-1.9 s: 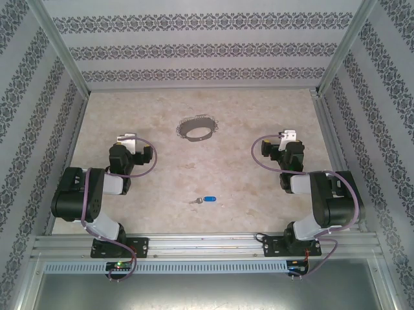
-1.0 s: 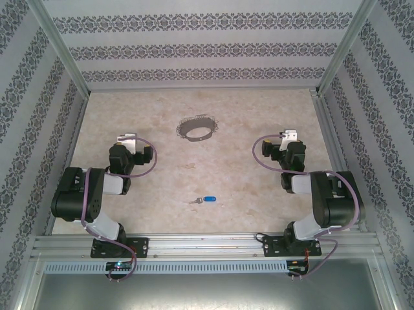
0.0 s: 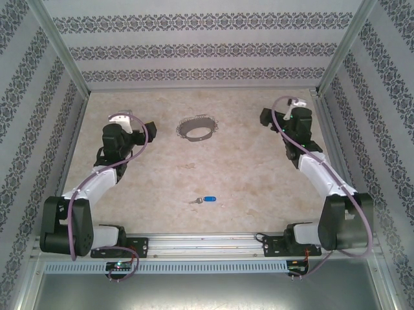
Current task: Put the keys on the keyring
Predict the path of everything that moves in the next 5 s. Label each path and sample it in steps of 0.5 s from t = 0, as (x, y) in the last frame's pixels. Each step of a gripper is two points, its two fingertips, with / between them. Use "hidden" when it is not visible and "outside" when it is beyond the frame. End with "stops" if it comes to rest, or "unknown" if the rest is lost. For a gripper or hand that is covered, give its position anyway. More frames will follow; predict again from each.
metal keyring plate with small rings: (197, 128) (197, 128) (197, 128) (197, 128) (197, 128) (197, 128) (198, 128) (200, 130) (199, 140) (199, 151) (199, 156)
robot's left gripper: (131, 124)/(152, 123) (144, 118)/(162, 114) (149, 112)/(166, 108) (148, 116)/(165, 110) (152, 117)/(168, 110) (154, 117)/(169, 109) (157, 118)/(172, 111) (159, 117)/(174, 110) (160, 117)/(175, 109) (163, 123)/(179, 116) (161, 127)/(178, 121)
robot's right gripper: (266, 111)/(287, 117) (224, 123)/(239, 125) (209, 134)/(223, 134) (201, 132)/(215, 132) (207, 126)/(219, 126) (213, 129)/(221, 130) (210, 125)/(218, 126) (217, 128)/(219, 129) (219, 141)/(220, 141) (220, 160)/(224, 160) (220, 157)/(233, 158)

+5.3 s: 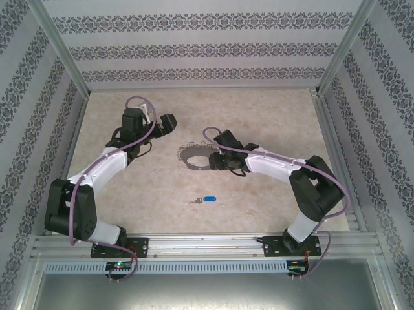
robot's right gripper: (214, 162)/(224, 162) (214, 165)/(220, 165) (216, 166)/(222, 165) (212, 161)/(218, 161) (213, 160)/(219, 160) (213, 161)/(219, 160) (210, 153)/(216, 151) (210, 155)/(215, 153) (211, 156)/(215, 154) (213, 158)/(217, 156) (215, 161)/(220, 158)

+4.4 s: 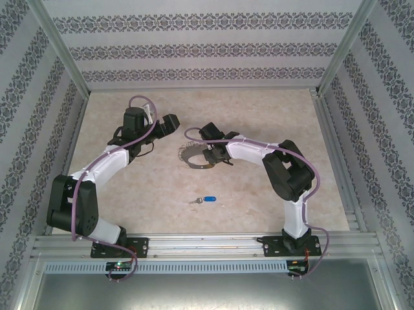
metal keyring plate with small rings: (199, 154) (200, 155) (201, 155) (202, 153) (205, 143) (207, 134) stops
robot's left gripper: (162, 129)/(178, 121) (162, 128)/(178, 120) (163, 128)/(178, 120) (164, 128)/(180, 121) (166, 124)/(181, 117) (171, 112)/(186, 108) (186, 111)/(193, 109) (192, 109)/(197, 107) (192, 115)/(195, 114) (197, 116)/(198, 115) (206, 123)/(208, 123)
robot's right gripper: (212, 158)/(217, 156) (215, 161)/(219, 158) (217, 160)/(221, 158) (221, 156)/(221, 156) (222, 139)/(222, 139) (212, 119)/(212, 118) (211, 117)/(211, 116) (204, 118)/(204, 118) (205, 123)/(205, 122) (211, 118)/(211, 118) (211, 117)/(211, 117)

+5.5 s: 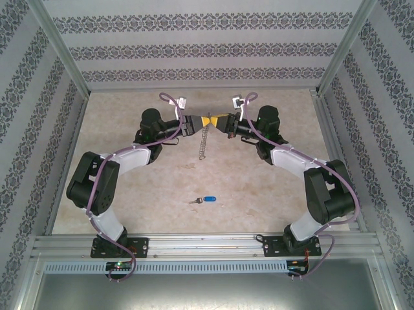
metal keyring plate with small rings: (204, 136) (206, 135) (206, 140) (198, 154) (197, 160) (196, 165) stops
robot's left gripper: (207, 120)/(209, 121) (207, 123)/(210, 123) (202, 124)/(207, 125) (194, 124)/(201, 124) stops
robot's right gripper: (211, 119)/(212, 119) (213, 117)/(213, 117) (215, 124)/(215, 124) (206, 136)/(206, 136) (213, 151)/(214, 151) (214, 161)/(215, 161) (213, 158)/(218, 157) (214, 161)/(220, 161) (215, 162)/(219, 162) stops

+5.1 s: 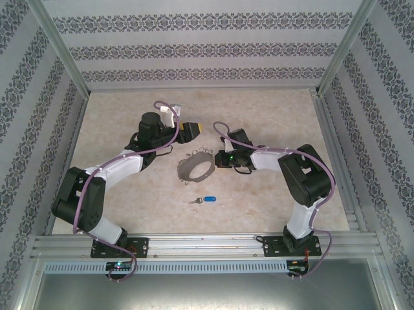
metal keyring plate with small rings: (196, 166) (195, 166) (194, 166) (197, 161) (203, 151) (210, 141) (216, 136) (210, 136) (215, 130) (215, 131) (214, 136)
robot's left gripper: (193, 126)/(202, 126) (193, 126)/(202, 126) (193, 126)/(202, 126) (193, 126)/(202, 126) (197, 118)/(205, 121) (206, 114)/(211, 117) (210, 113)/(212, 116) (211, 116)/(213, 118) (214, 116)/(215, 117) stops
robot's right gripper: (216, 162)/(216, 162) (215, 162)/(216, 162) (215, 161)/(215, 161) (214, 145)/(214, 145) (225, 121)/(225, 121) (223, 119)/(223, 119) (219, 119)/(219, 119) stops

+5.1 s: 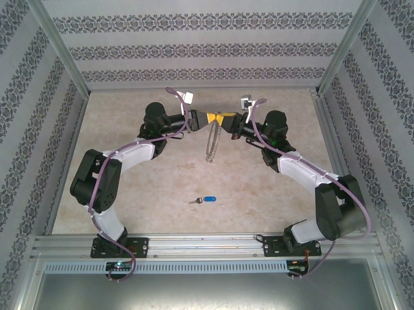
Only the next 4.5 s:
metal keyring plate with small rings: (213, 137) (215, 132) (215, 135) (201, 134) (194, 133) (192, 133) (190, 134) (188, 135) stops
robot's left gripper: (215, 116)/(215, 117) (216, 117)/(216, 117) (212, 121)/(212, 121) (196, 122)/(196, 122) (187, 120)/(187, 120) (184, 119)/(184, 119) stops
robot's right gripper: (218, 116)/(218, 116) (219, 116)/(219, 116) (233, 118)/(240, 117) (219, 164)/(231, 162) (207, 196)/(220, 188) (203, 199)/(211, 191) (199, 200)/(205, 195) (200, 200)/(202, 198) (209, 191)/(209, 191) (213, 188)/(220, 184)

